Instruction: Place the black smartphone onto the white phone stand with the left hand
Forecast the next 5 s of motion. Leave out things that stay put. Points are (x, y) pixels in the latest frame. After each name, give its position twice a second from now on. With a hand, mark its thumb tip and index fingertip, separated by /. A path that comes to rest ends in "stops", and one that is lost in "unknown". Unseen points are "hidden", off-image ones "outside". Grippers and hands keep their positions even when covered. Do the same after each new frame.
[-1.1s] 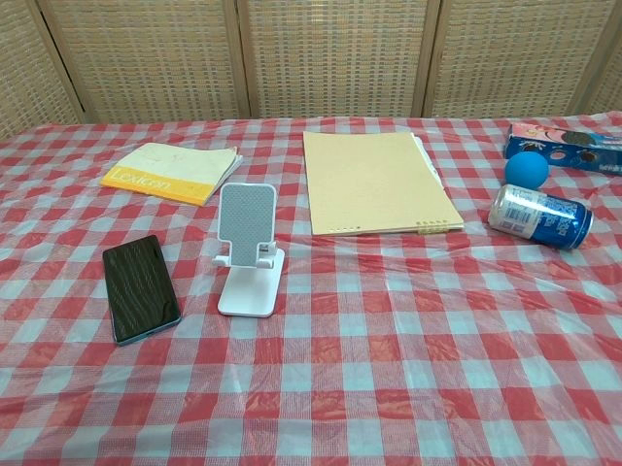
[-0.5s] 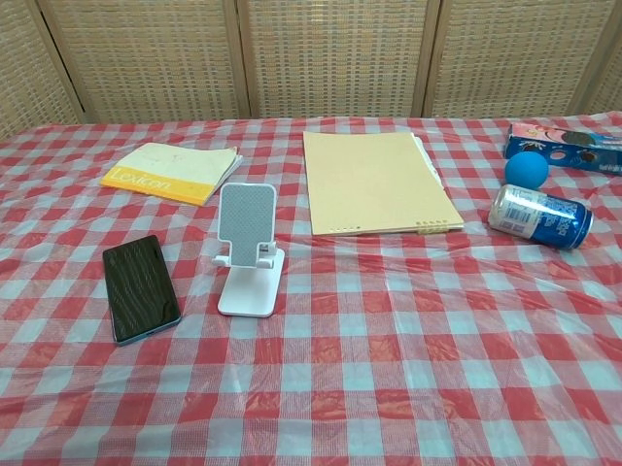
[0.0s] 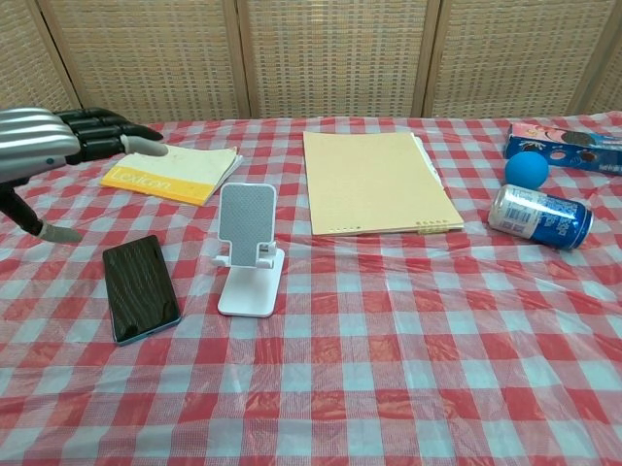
black smartphone: (141, 288) (141, 288) (141, 288) (143, 288) (147, 286) (149, 286) (146, 288) (139, 266) (138, 222) (172, 163) (226, 150)
left robot hand: (81, 237)/(167, 150) (92, 277)/(180, 217) (109, 283)/(190, 234) (117, 289)/(191, 255) (116, 296)/(189, 264) (114, 301)/(189, 268) (115, 305)/(188, 276) (111, 285)/(181, 258) (110, 242)/(181, 213) (141, 178)/(217, 154) (194, 158)/(270, 163)

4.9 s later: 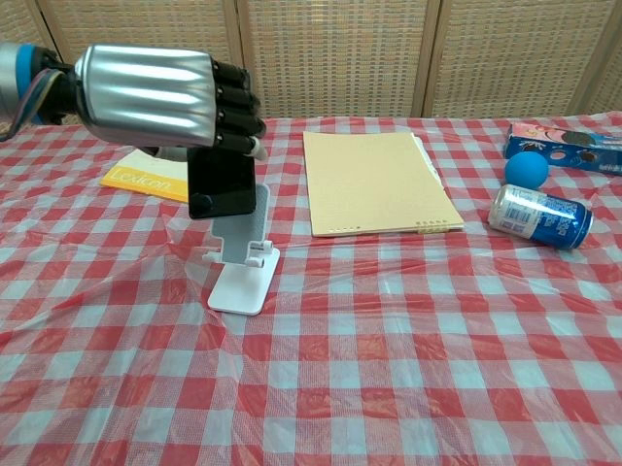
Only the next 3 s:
black smartphone: (222, 146) (245, 166) (240, 176) (240, 185) (238, 191) stops
left robot hand: (190, 155)/(266, 158) (212, 171)/(287, 182) (208, 184)/(280, 194) (204, 190)/(285, 203) (191, 189)/(304, 213) (177, 141)/(295, 125) (35, 158)/(90, 120)

